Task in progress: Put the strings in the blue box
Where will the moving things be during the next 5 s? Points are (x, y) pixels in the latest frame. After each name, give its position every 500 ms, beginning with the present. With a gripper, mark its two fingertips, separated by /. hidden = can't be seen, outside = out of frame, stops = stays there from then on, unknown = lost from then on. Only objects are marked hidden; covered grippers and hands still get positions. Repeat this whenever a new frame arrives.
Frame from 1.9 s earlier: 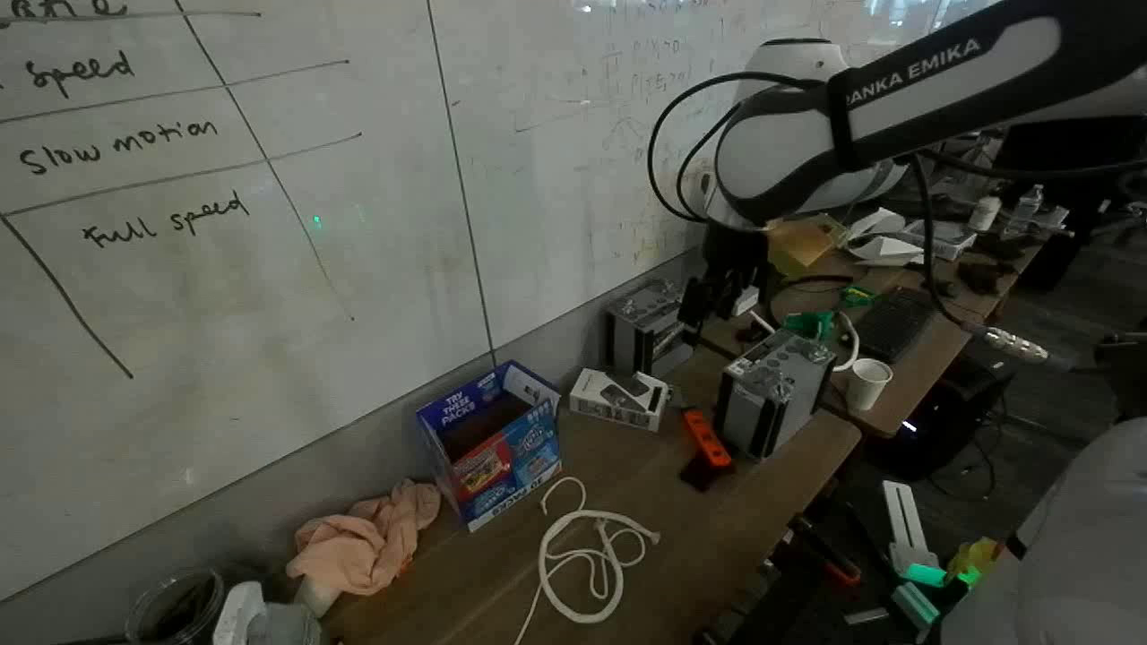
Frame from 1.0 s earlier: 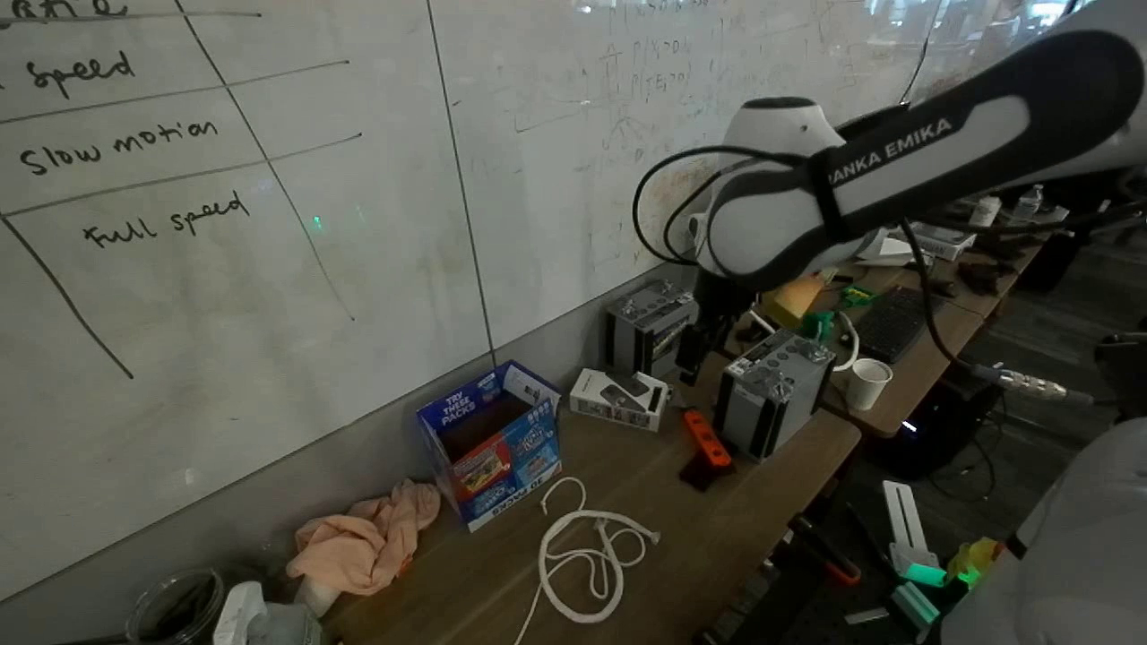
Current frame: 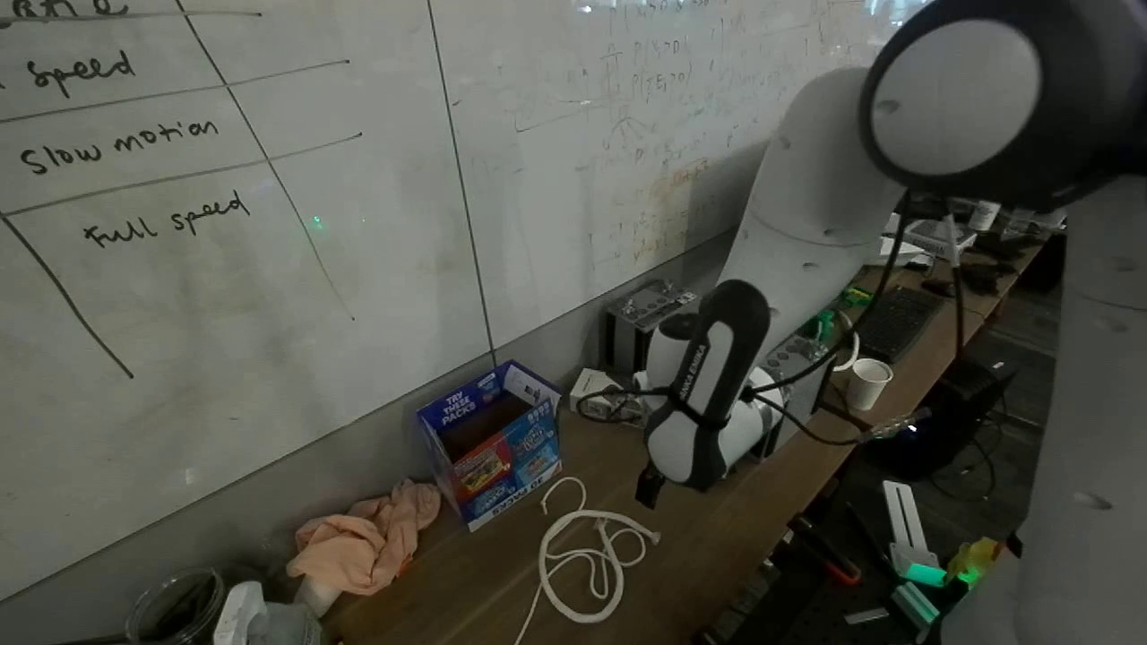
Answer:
gripper: (668, 466)/(648, 504) (652, 499)/(633, 536) (637, 512)/(618, 546) (621, 517)/(602, 550) (617, 509)/(597, 541) (623, 508)/(606, 541) (626, 508)/(609, 542) (628, 511)/(609, 544) (631, 514)/(610, 547) stops

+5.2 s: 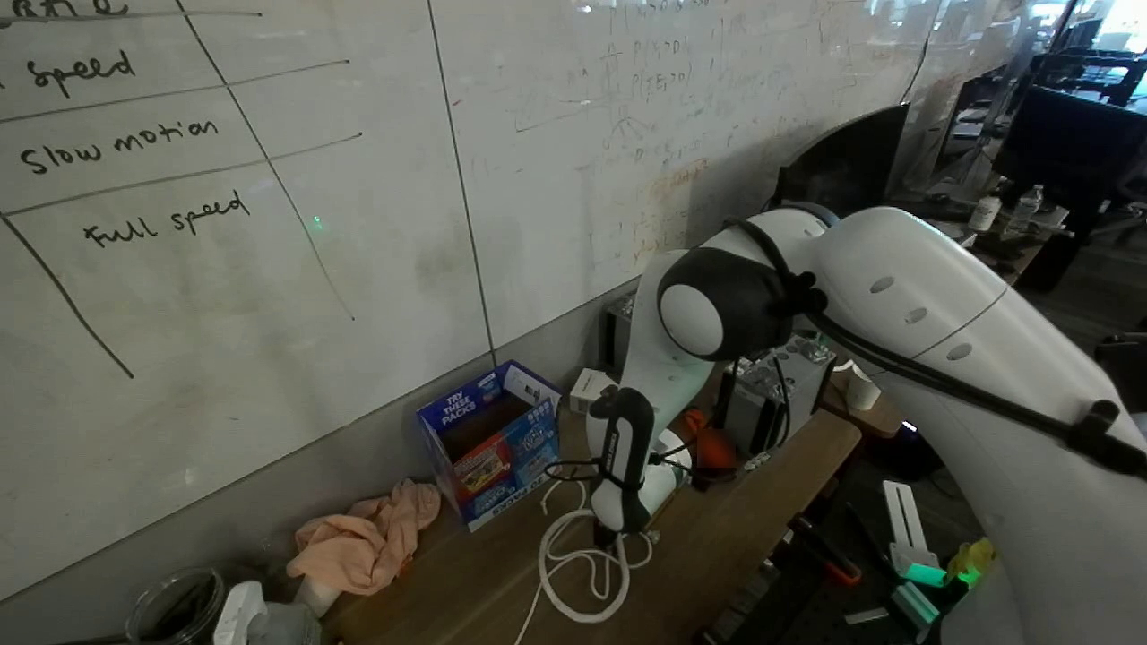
thin white string: (581, 554) (586, 551) (590, 548) (585, 555) (560, 553) (540, 521) (522, 482) (494, 440) (480, 380) (494, 377) (522, 417)
thick white rope: (588, 563) (591, 560) (593, 559) (583, 569) (557, 567) (548, 561) stops
gripper: (638, 518)/(614, 549) (636, 522)/(621, 541) (633, 531)/(631, 532) (626, 539)/(624, 542) (586, 528)/(584, 531) (545, 438)/(542, 439) (507, 366)/(504, 368) (457, 307)/(454, 308) (442, 234)/(439, 235) (452, 217)/(449, 218) (472, 302)/(469, 303)

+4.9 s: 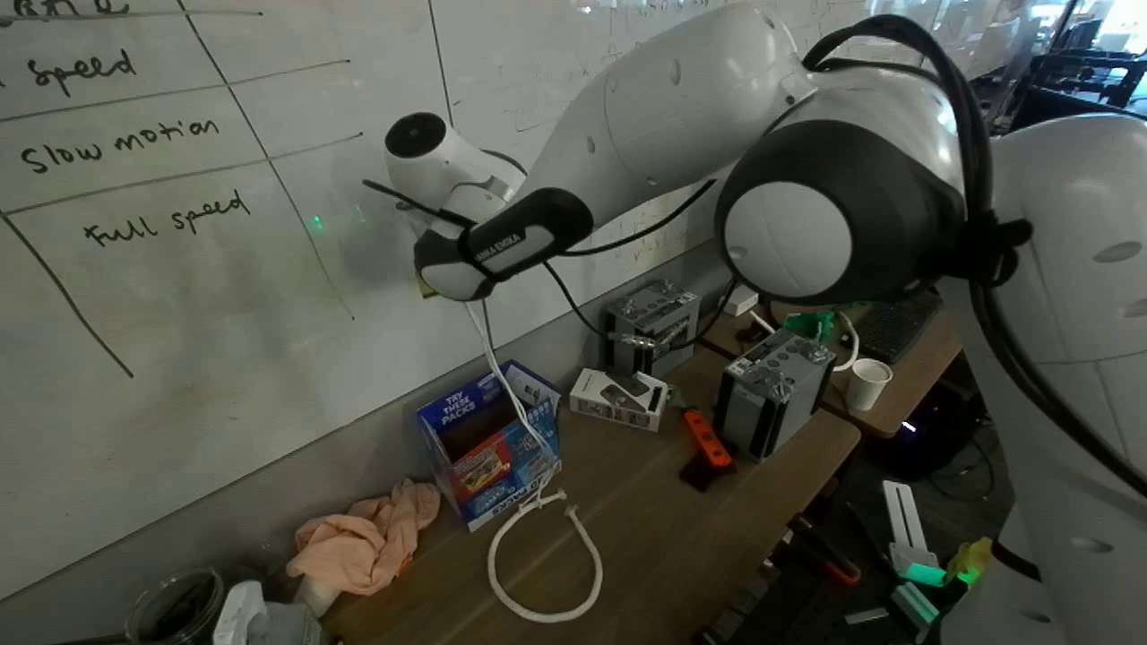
thin white string: (516, 407) (538, 444) (543, 460) stops
gripper: (465, 280)/(462, 280) (492, 350)/(490, 351) (502, 374)/(500, 375) (514, 397)/(513, 398) (523, 402)/(509, 412) (517, 369)/(484, 392) (533, 333)/(499, 362) (564, 331)/(529, 364) (589, 387)/(555, 416) (617, 463)/(594, 497) (582, 472)/(558, 506)

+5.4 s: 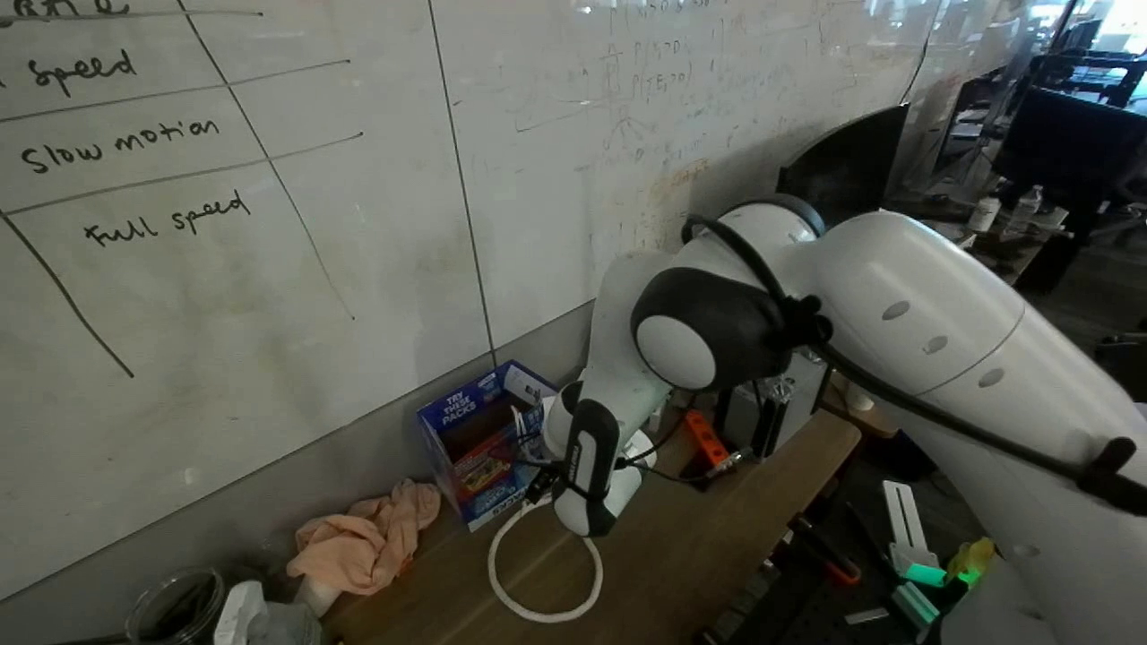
thin white string: (545, 466) (541, 458) (538, 455) (536, 453) (536, 453) (536, 453) (531, 449) (523, 432) (505, 379) (484, 358) hidden
gripper: (560, 462)/(536, 495) (561, 444)/(538, 476) (561, 444)/(538, 475) (558, 445)/(533, 474) (554, 444)/(530, 469) (546, 451)/(537, 460) (541, 453)/(539, 454) (520, 407)/(518, 408) (492, 324)/(490, 325) (463, 252)/(460, 253) (428, 216)/(426, 216)

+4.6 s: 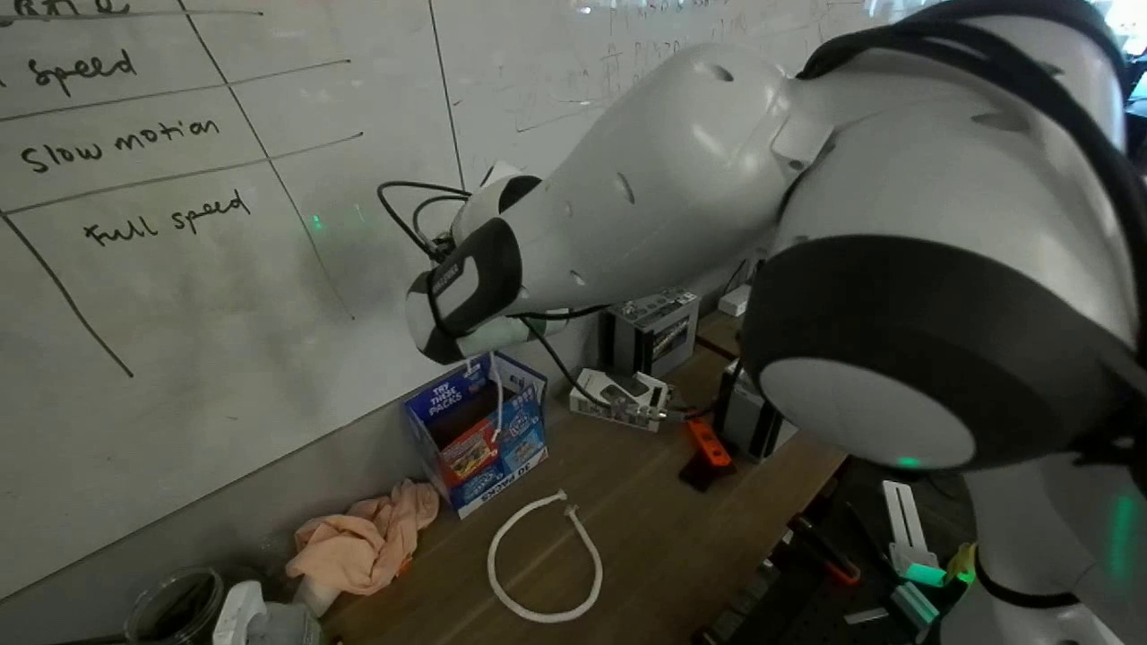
gripper: (457, 243)/(454, 244) (422, 212)/(419, 213) (422, 236)/(419, 237) (453, 279)/(451, 280) (468, 311)/(466, 311) (480, 318)/(463, 325) (516, 317)/(482, 343) (543, 328)/(510, 363) (548, 409)/(517, 450) (554, 530)/(526, 581) (547, 580)/(523, 633)

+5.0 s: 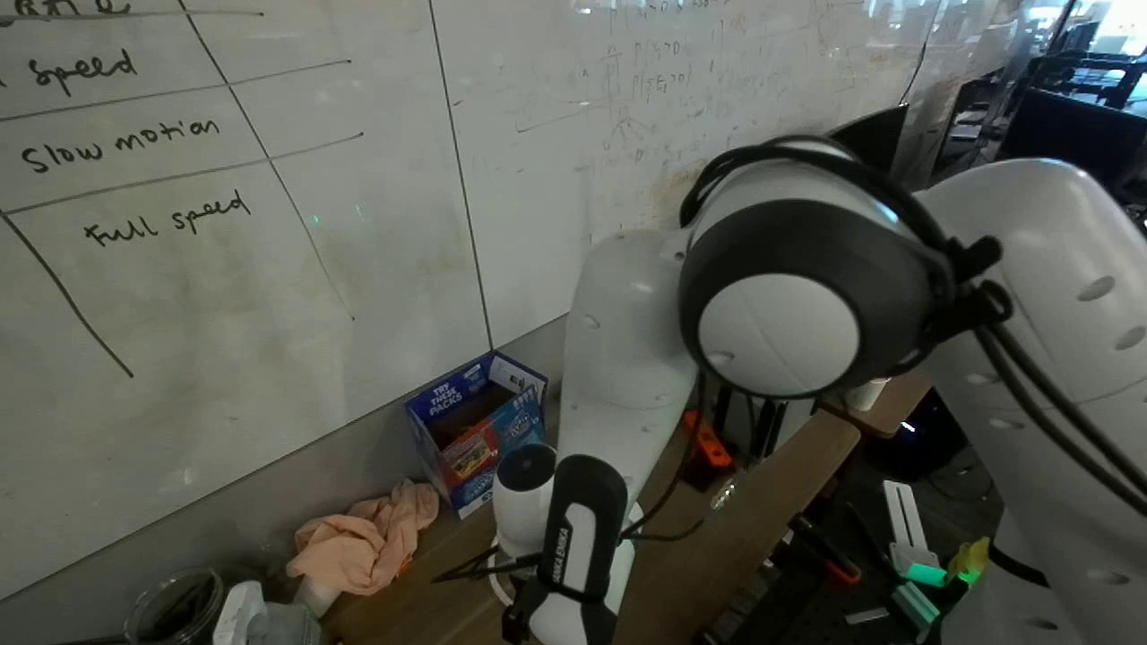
thick white rope: (545, 557) (545, 557) (545, 557) (545, 557) (545, 557) (546, 555) (547, 531) (531, 483) (509, 422) (500, 361) (486, 351)
gripper: (547, 580)/(523, 633) (539, 591)/(516, 642) (531, 590)/(509, 640) (531, 592)/(509, 641) (529, 593)/(508, 639) (520, 601)/(512, 619) (522, 583)/(520, 588) (503, 474)/(500, 478) (491, 372)/(486, 375) (476, 293)/(470, 295) (461, 285)/(454, 284)

